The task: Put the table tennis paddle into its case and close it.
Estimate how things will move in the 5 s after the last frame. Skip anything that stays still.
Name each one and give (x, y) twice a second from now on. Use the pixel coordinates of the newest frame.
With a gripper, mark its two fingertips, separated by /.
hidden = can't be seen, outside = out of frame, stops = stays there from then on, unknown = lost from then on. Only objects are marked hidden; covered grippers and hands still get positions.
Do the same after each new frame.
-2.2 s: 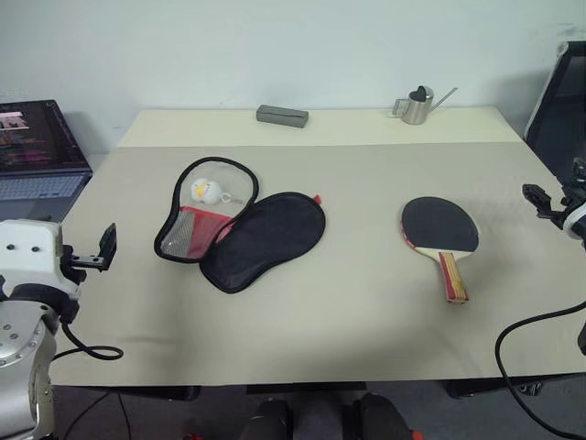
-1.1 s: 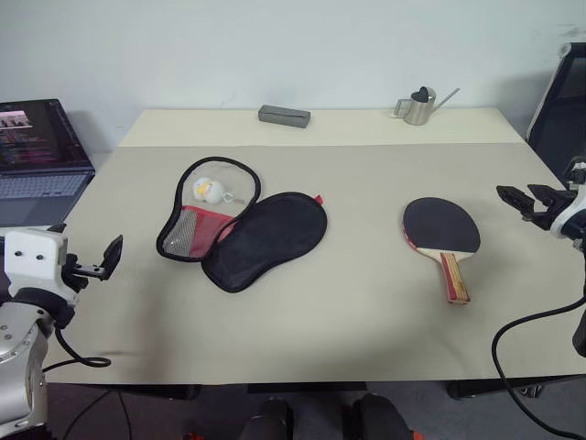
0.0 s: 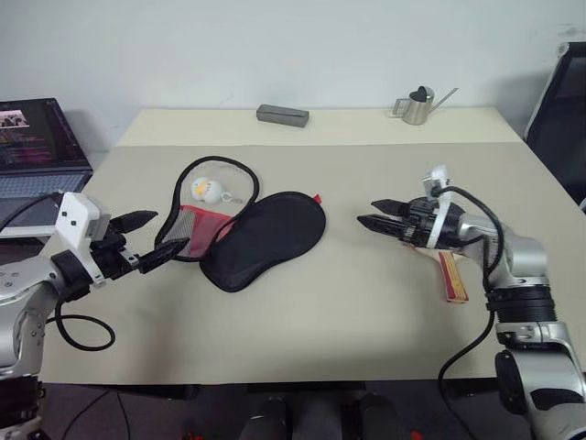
table tennis paddle: (441, 236) (441, 236) (434, 234) (419, 229) (414, 228) stops
black and red paddle case: (238, 226) (237, 226) (230, 228) (219, 229) (214, 228) (228, 229) (245, 229) (261, 230) (271, 230) stops
white plush keychain: (208, 192) (206, 192) (199, 193) (186, 197) (180, 198) (189, 199) (201, 200) (214, 202) (222, 203) stops
left gripper: (157, 214)/(190, 239) (172, 218)/(195, 248) (168, 220)/(190, 251) (156, 229)/(179, 262) (152, 231)/(176, 263) (178, 239)/(198, 272) (196, 240)/(215, 273) (212, 238)/(229, 273) (222, 236)/(238, 272) stops
right gripper: (357, 217)/(371, 203) (316, 225)/(335, 212) (301, 230)/(324, 219) (292, 230)/(309, 218) (291, 227)/(293, 217) (305, 218)/(307, 212) (317, 216)/(320, 211) (328, 216)/(331, 212) (335, 215)/(338, 211) (331, 211)/(337, 207) (327, 196)/(345, 192)

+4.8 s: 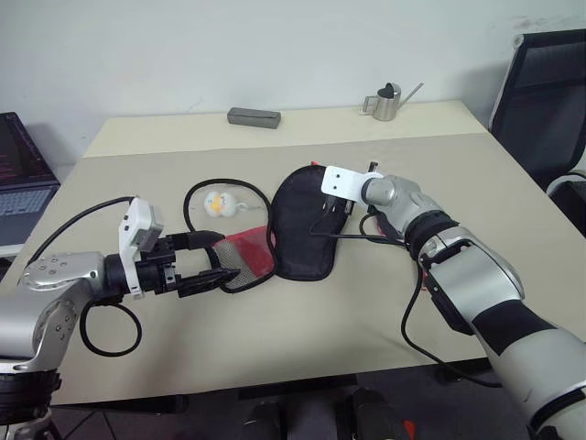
black and red paddle case: (270, 229) (270, 232) (270, 232) (272, 231) (274, 231) (276, 230) (276, 230) (276, 228) (284, 222) stops
white plush keychain: (222, 204) (222, 204) (222, 204) (224, 204) (225, 203) (227, 203) (227, 203) (227, 203) (231, 203) stops
left gripper: (225, 236)/(241, 270) (225, 235)/(242, 269) (228, 233)/(244, 266) (230, 231)/(245, 265) (232, 230)/(246, 263) (233, 228)/(245, 261) (233, 228)/(245, 261) (233, 229)/(245, 263) (233, 230)/(245, 263) (233, 230)/(245, 263) (241, 231)/(253, 264)
right gripper: (325, 208)/(335, 203) (330, 178)/(359, 174) (341, 208)/(364, 196) (341, 214)/(363, 205) (342, 221)/(362, 213) (337, 234)/(356, 226) (331, 238)/(349, 233) (332, 241)/(341, 235) (345, 233)/(350, 227) (350, 230)/(356, 215) (373, 227)/(385, 209)

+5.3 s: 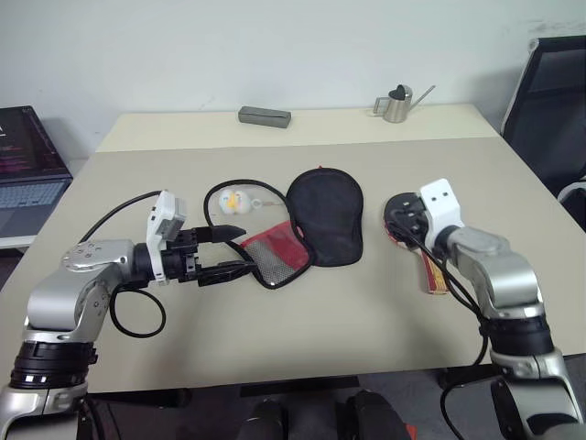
table tennis paddle: (420, 230) (420, 230) (420, 230) (416, 232) (414, 229) (416, 212) (370, 192) (331, 199) (322, 206) stops
left gripper: (246, 232)/(258, 265) (259, 226)/(267, 260) (263, 225)/(269, 261) (255, 220)/(262, 256) (241, 215)/(251, 249) (226, 214)/(240, 246) (222, 214)/(236, 245) (223, 214)/(238, 245) (225, 213)/(240, 245) (226, 214)/(241, 246) (217, 215)/(235, 245)
right gripper: (387, 225)/(402, 205) (410, 260)/(421, 239) (409, 265)/(422, 245) (411, 264)/(422, 247) (414, 259)/(425, 244) (415, 242)/(426, 227) (373, 224)/(384, 209) (337, 231)/(347, 217) (327, 238)/(338, 225) (324, 239)/(337, 227) (324, 226)/(344, 213)

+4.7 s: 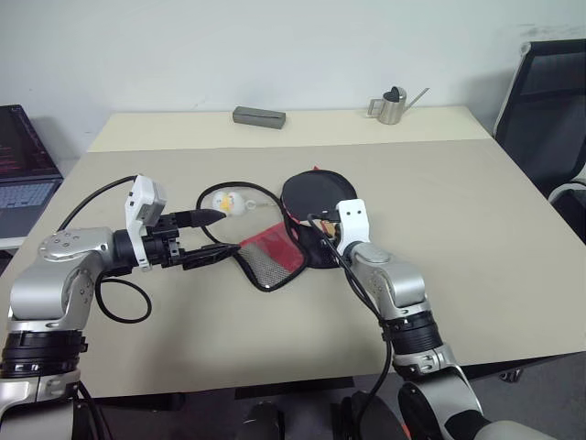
black and red paddle case: (284, 226) (284, 226) (284, 226) (287, 225) (291, 225) (303, 222) (322, 214) stops
white plush keychain: (230, 203) (230, 203) (230, 203) (234, 203) stops
left gripper: (226, 215)/(241, 247) (211, 215)/(231, 243) (181, 218)/(208, 241) (182, 226)/(211, 243) (203, 223)/(228, 240) (235, 214)/(258, 232) (285, 193)/(305, 217) (311, 191)/(329, 218) (295, 190)/(312, 219) (279, 188)/(296, 220) (266, 186)/(283, 218)
right gripper: (321, 240)/(335, 227) (327, 216)/(351, 203) (351, 197)/(384, 186) (347, 226)/(369, 201) (385, 242)/(395, 204) (403, 241)/(414, 205) (415, 241)/(427, 205) (409, 239)/(424, 205) (380, 230)/(400, 206) (352, 222)/(376, 206) (340, 219)/(365, 209)

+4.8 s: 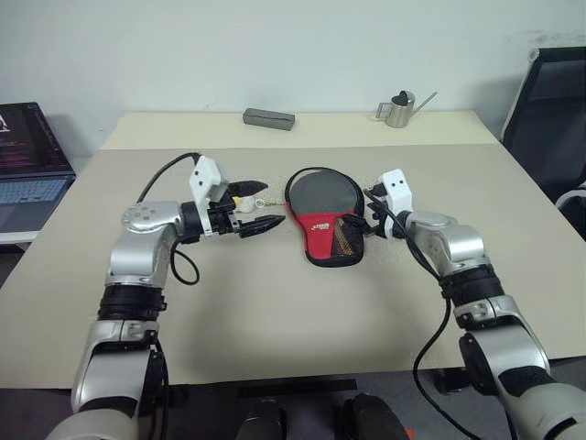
table tennis paddle: (327, 209) (323, 209) (317, 209) (315, 208) (320, 212) (325, 226) (331, 253) (336, 270) (339, 278) stops
black and red paddle case: (328, 214) (323, 214) (318, 214) (316, 211) (320, 215) (326, 230) (332, 260) (336, 280) (339, 289) stops
white plush keychain: (240, 202) (236, 203) (230, 203) (228, 204) (233, 203) (243, 202) (260, 209) (269, 218) (273, 222) stops
left gripper: (268, 186)/(286, 217) (262, 187)/(278, 219) (250, 181)/(265, 214) (233, 186)/(249, 219) (238, 216)/(248, 252) (250, 249)/(255, 290) (265, 280)/(265, 326) (269, 291)/(265, 342) (272, 298)/(266, 350) stops
right gripper: (342, 216)/(367, 204) (338, 222)/(361, 216) (331, 223)/(353, 220) (333, 223)/(339, 225) (338, 228)/(343, 230) (342, 245)/(347, 245) (347, 276)/(352, 276) (353, 297)/(357, 296) (356, 305)/(361, 304) stops

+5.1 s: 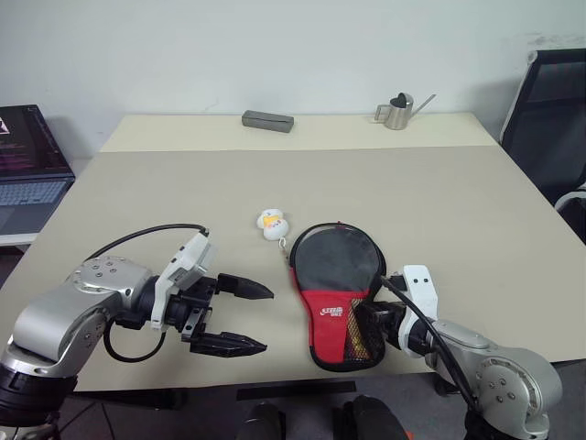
left gripper: (275, 295)/(267, 347) (276, 292)/(271, 343) (274, 288)/(273, 335) (261, 268)/(268, 307) (244, 247)/(260, 278) (228, 231)/(252, 256) (237, 219)/(262, 242) (249, 212)/(276, 229) (261, 213)/(288, 228) (266, 219)/(287, 228) (265, 225)/(286, 233)
right gripper: (356, 308)/(362, 307) (367, 274)/(394, 273) (361, 295)/(394, 287) (354, 278)/(380, 258) (339, 279)/(356, 249) (323, 288)/(333, 251) (317, 293)/(326, 258) (310, 294)/(320, 259) (307, 292)/(319, 258) (307, 286)/(322, 252) (310, 288)/(325, 255)

